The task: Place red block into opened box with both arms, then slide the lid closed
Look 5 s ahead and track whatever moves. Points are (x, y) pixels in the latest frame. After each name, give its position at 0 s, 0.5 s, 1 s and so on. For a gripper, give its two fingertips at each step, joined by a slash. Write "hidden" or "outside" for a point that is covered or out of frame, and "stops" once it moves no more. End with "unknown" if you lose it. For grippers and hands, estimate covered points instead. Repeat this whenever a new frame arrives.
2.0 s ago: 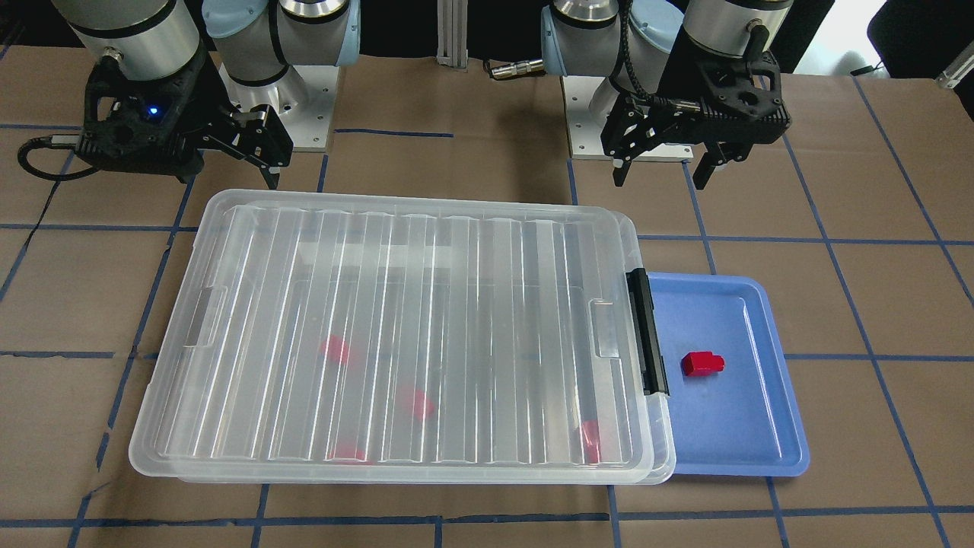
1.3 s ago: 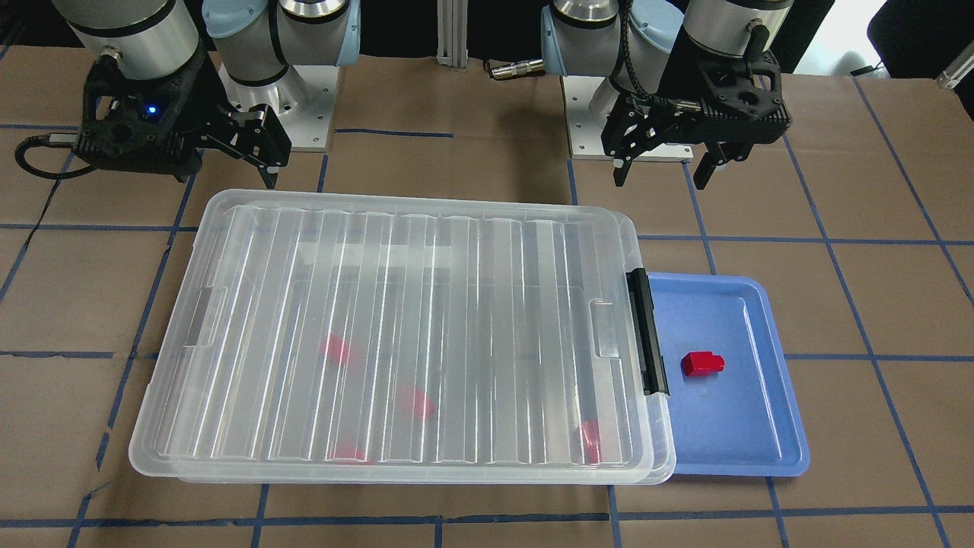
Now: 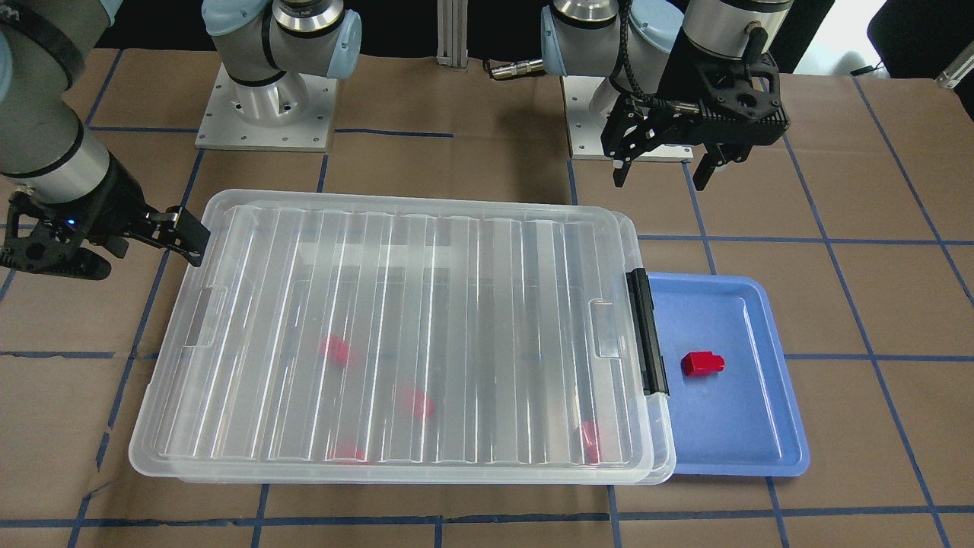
clear plastic lid: (409, 330) (409, 330) (387, 329) (364, 328) (329, 326) (287, 325) (249, 323) (233, 323) stops
red block: (702, 364) (702, 364) (702, 364) (702, 364) (702, 364) (702, 364) (702, 364) (702, 364) (706, 356) (714, 342) (722, 329)
robot's left gripper: (693, 187)/(620, 183) (692, 187)/(619, 183) (691, 187)/(618, 182) (694, 193)/(623, 172) (719, 214)/(664, 169) (744, 270)/(712, 214) (762, 319)/(740, 263) (744, 364)/(728, 311) (715, 393)/(703, 342) (704, 383)/(696, 349) (715, 362)/(709, 341)
robot's right gripper: (197, 258)/(127, 250) (211, 273)/(144, 268) (199, 282)/(133, 277) (168, 284)/(101, 282) (132, 283)/(62, 283) (87, 280)/(14, 280) (45, 273)/outside (26, 267)/outside (23, 244)/outside (107, 212)/(29, 198) (235, 199)/(160, 181)

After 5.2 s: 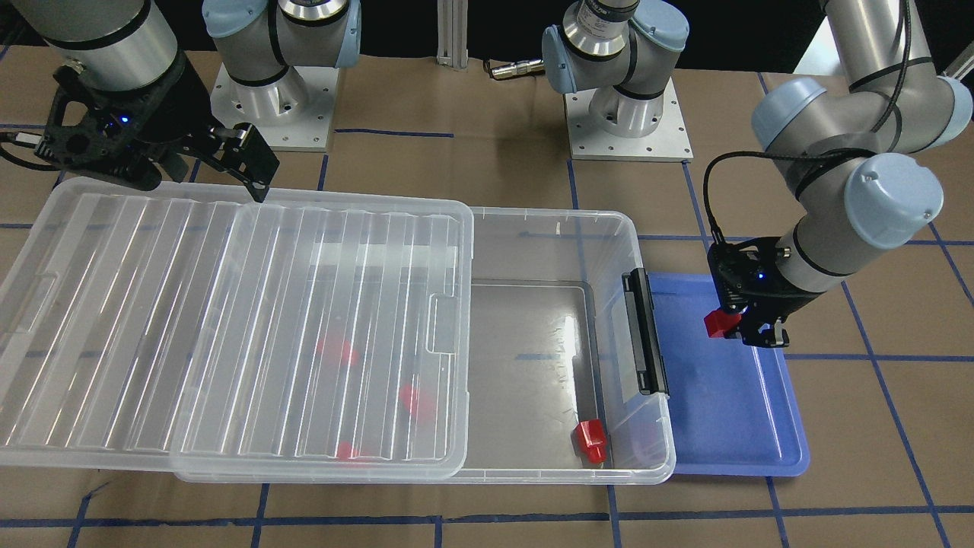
red block: (726, 323) (669, 324) (612, 326) (571, 332) (566, 347) (560, 361) stops
robot's left gripper: (727, 336)/(721, 315) (702, 296)/(694, 274) (608, 307)/(603, 284) (569, 349)/(565, 328) (559, 374)/(555, 354) (564, 376)/(557, 332) (593, 307)/(580, 247) (622, 261)/(581, 206) (658, 222)/(584, 197) (679, 197)/(600, 191) (695, 195)/(617, 192)
robot's right gripper: (259, 196)/(185, 177) (267, 196)/(193, 178) (268, 197)/(194, 179) (269, 197)/(195, 180) (269, 198)/(195, 180) (270, 199)/(196, 182) (231, 205)/(154, 193) (69, 216)/outside outside outside (3, 270)/outside

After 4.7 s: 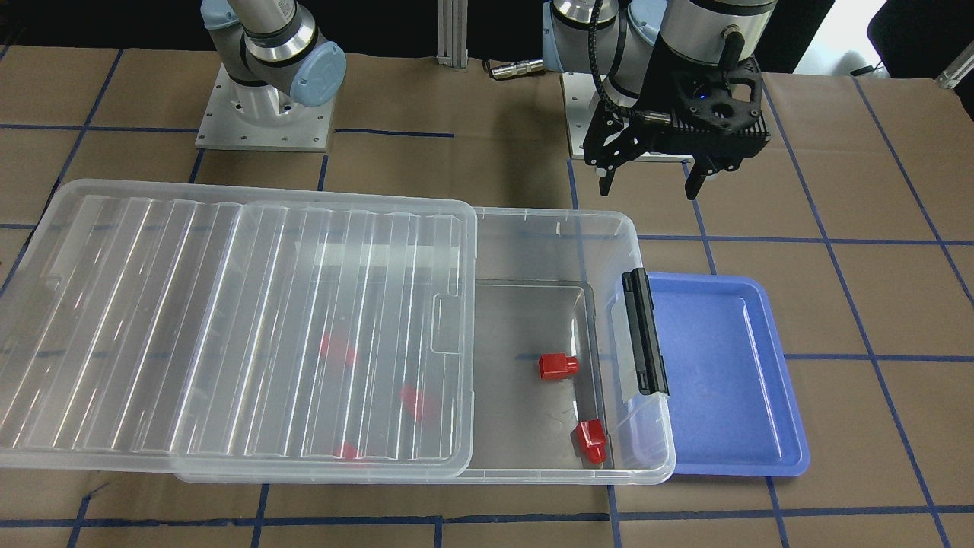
clear plastic lid: (237, 323) (239, 323) (252, 324) (273, 326) (296, 327) (323, 328) (352, 329) (376, 330) (398, 331) (414, 332) (414, 332)
robot's right gripper: outside (12, 270)/outside (36, 272)/outside (49, 275)/outside (76, 278)/(9, 270) (99, 281)/(31, 271) (130, 284)/(64, 273) (155, 286)/(89, 275) (177, 287)/(112, 279) (183, 288)/(117, 280) (165, 268)/(92, 258)

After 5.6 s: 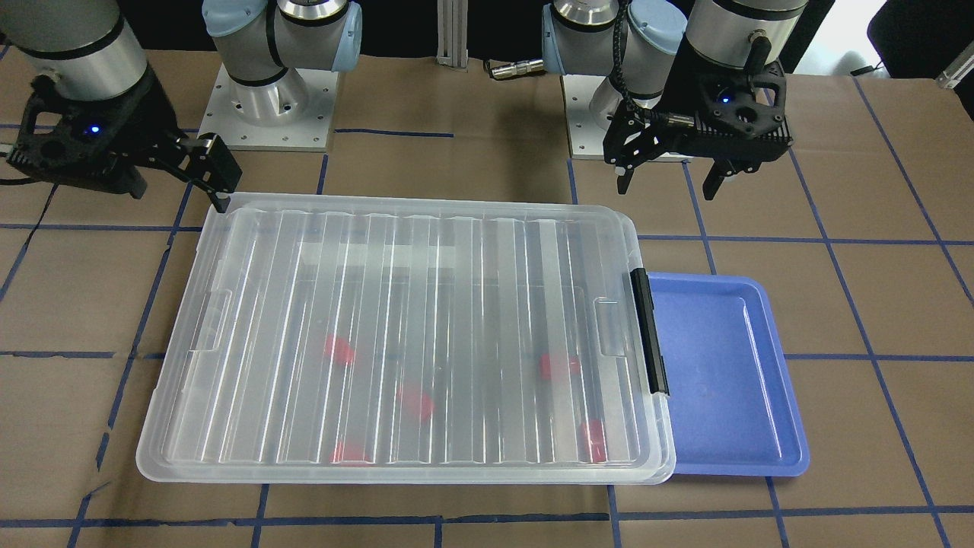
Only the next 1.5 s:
robot's right gripper: (221, 209)/(145, 196) (267, 197)/(191, 183) stops

